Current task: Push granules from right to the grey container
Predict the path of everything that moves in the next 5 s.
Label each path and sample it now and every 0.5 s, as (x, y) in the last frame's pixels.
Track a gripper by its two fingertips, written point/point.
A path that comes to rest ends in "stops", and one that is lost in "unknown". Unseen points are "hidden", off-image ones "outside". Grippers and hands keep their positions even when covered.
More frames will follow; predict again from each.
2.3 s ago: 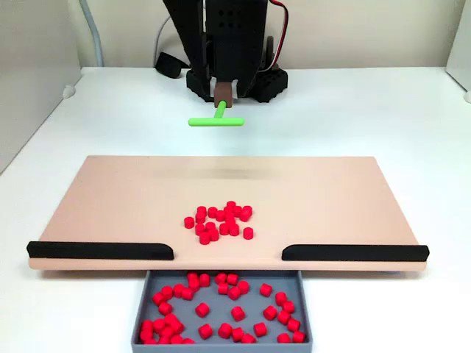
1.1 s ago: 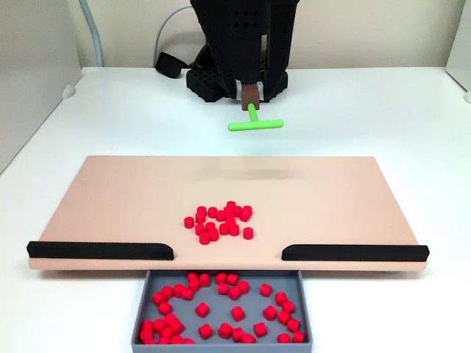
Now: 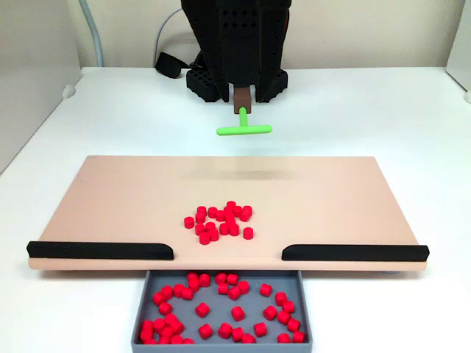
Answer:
green T-shaped pusher with brown handle: (244, 115) (232, 115) (179, 130) (141, 149) (129, 177) (126, 197) (134, 205) (138, 210) (142, 212) (147, 214) (153, 216)
gripper: (231, 98)/(241, 99) (223, 98)/(233, 99) (145, 104)/(156, 102) (107, 143)/(114, 137) (87, 176)/(94, 170) (89, 195)/(95, 189) (97, 202)/(103, 196) (98, 212)/(105, 205) (105, 214)/(111, 207) (109, 215)/(115, 208) (115, 216)/(121, 209)

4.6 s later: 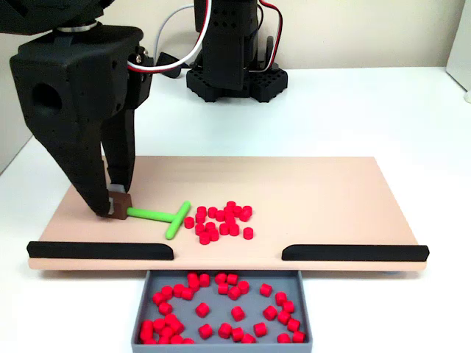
green T-shaped pusher with brown handle: (148, 214) (154, 217) (159, 220) (164, 223) (171, 227) (174, 230) (178, 234) (186, 240) (180, 227) (200, 136) (227, 93)
red granule: (189, 222) (195, 224) (201, 225) (209, 227) (217, 231) (222, 235) (224, 237) stops
red granule: (200, 218) (202, 218) (206, 219) (212, 220) (217, 221) stops
red granule: (200, 229) (201, 230) (203, 231) (206, 233) (211, 237) (215, 241) (220, 247) (227, 276) (232, 286) stops
red granule: (205, 238) (205, 238) (205, 238) (205, 240) (207, 243) (208, 247) (212, 260) (221, 292) (215, 310) stops
red granule: (213, 235) (213, 235) (214, 235) (216, 236) (221, 241) (225, 244) (229, 245) stops
red granule: (210, 227) (211, 228) (212, 228) (217, 231) (226, 235) (231, 238) (234, 239) stops
red granule: (224, 229) (224, 229) (224, 229) (227, 230) (235, 232) stops
red granule: (234, 229) (234, 229) (234, 229) (236, 229) (242, 228) stops
gripper: (108, 215)/(114, 208) (117, 216)/(124, 210) (122, 218)/(130, 211) (126, 218)/(134, 212) (132, 219)/(140, 214) (138, 220)/(147, 214) (144, 220)/(154, 215) (156, 221)/(167, 217) (164, 218)/(177, 216) (190, 112)/(202, 113) (219, 81)/(229, 81)

